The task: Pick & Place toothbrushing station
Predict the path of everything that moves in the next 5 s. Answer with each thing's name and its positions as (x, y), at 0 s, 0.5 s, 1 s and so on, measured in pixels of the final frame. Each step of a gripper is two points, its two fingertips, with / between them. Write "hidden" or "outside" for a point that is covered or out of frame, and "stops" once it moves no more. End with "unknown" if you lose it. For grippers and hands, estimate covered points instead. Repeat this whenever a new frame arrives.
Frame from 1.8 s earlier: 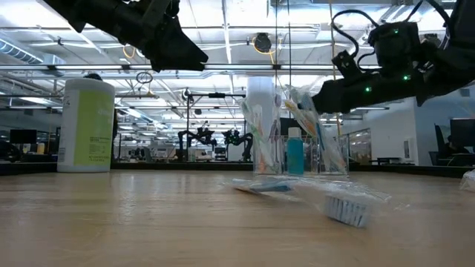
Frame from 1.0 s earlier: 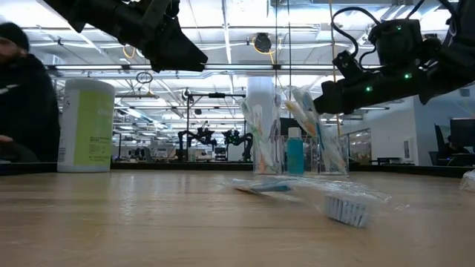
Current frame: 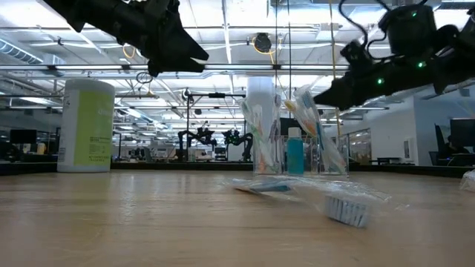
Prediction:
wrapped blue toothbrush: (310, 197) (310, 197) (310, 197) (304, 198) (290, 143) (275, 75) (264, 32) (273, 90) (275, 121) (274, 129) (275, 130)
robot's left gripper: (204, 68)/(209, 57) (238, 62)/(234, 39) (296, 81)/(285, 74) (314, 164)/(294, 171) (308, 190)/(297, 194) (305, 63)/(305, 62) outside (283, 67)/(284, 67) (284, 110)/(285, 110) (267, 109)/(275, 108) (246, 85)/(265, 84)
robot's right gripper: (312, 101)/(315, 100) (320, 62)/(324, 62) (320, 58)/(325, 59) (315, 76)/(318, 80) (315, 76)/(317, 79) (315, 65)/(318, 68) (315, 64)/(318, 68) (315, 61)/(318, 64) (315, 62)/(318, 65) (313, 65)/(315, 70) (313, 23)/(313, 29)

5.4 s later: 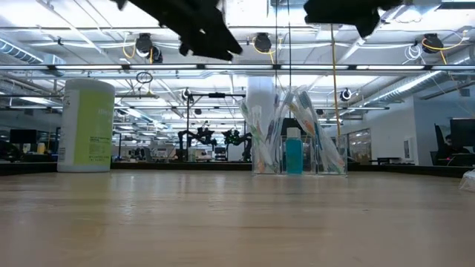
wrapped orange toothbrush: (470, 181) (470, 181) (464, 182) (447, 184) (439, 184) (438, 184) (397, 142) (357, 100) (320, 82) (326, 108) (330, 122)
robot's left gripper: (236, 59)/(245, 54) (221, 52)/(227, 45) (231, 62)/(237, 56) (232, 60)/(239, 53) (232, 60)/(239, 53) (234, 59)/(240, 52) (234, 58)/(241, 50) stops
robot's right gripper: (307, 5)/(307, 15) (456, 127)/(459, 135) outside (438, 171)/(448, 173) (419, 161)/(430, 164) (400, 165)/(411, 168) (404, 200)/(407, 200) (332, 80)/(332, 80) (302, 47)/(302, 48) (321, 95)/(321, 95) (328, 105)/(328, 105)

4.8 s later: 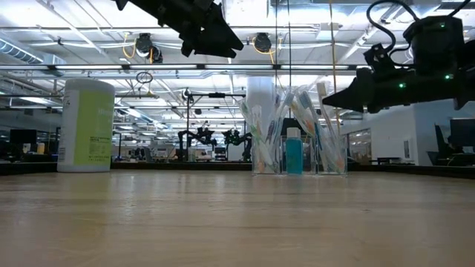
wrapped orange toothbrush: (330, 124) (330, 120) (326, 128) (325, 128) (325, 128) (325, 128) (325, 128) (325, 128) (325, 128) stops
small teal mouthwash bottle: hidden hidden hidden hidden hidden hidden hidden (448, 128) (417, 124) (364, 118) (311, 112)
robot's right gripper: (328, 106)/(328, 106) (331, 97)/(332, 98) (335, 85)/(338, 87) (353, 48)/(351, 58) outside outside outside outside (298, 77)/(302, 82) (282, 105)/(287, 106) (290, 95)/(296, 94)

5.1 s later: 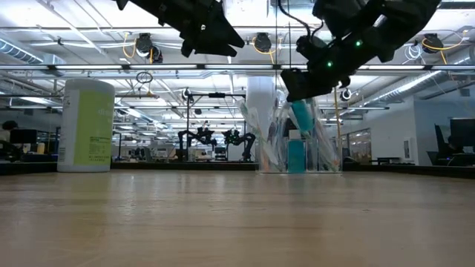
small teal mouthwash bottle: (301, 111) (305, 128) (309, 145) (311, 151) stops
robot's left gripper: (237, 53)/(244, 45) (237, 53)/(244, 45) (237, 53)/(244, 45) (204, 28)/(207, 19) (144, 4)/outside (105, 20)/(89, 14) (103, 44)/(82, 40) (107, 53)/(87, 48) stops
robot's right gripper: (291, 97)/(297, 96) (288, 116)/(293, 116) (289, 118)/(297, 117) (318, 49)/(319, 52) (370, 22)/(370, 23) (402, 17)/(402, 17) (392, 47)/(392, 47) (389, 50)/(389, 50) stops

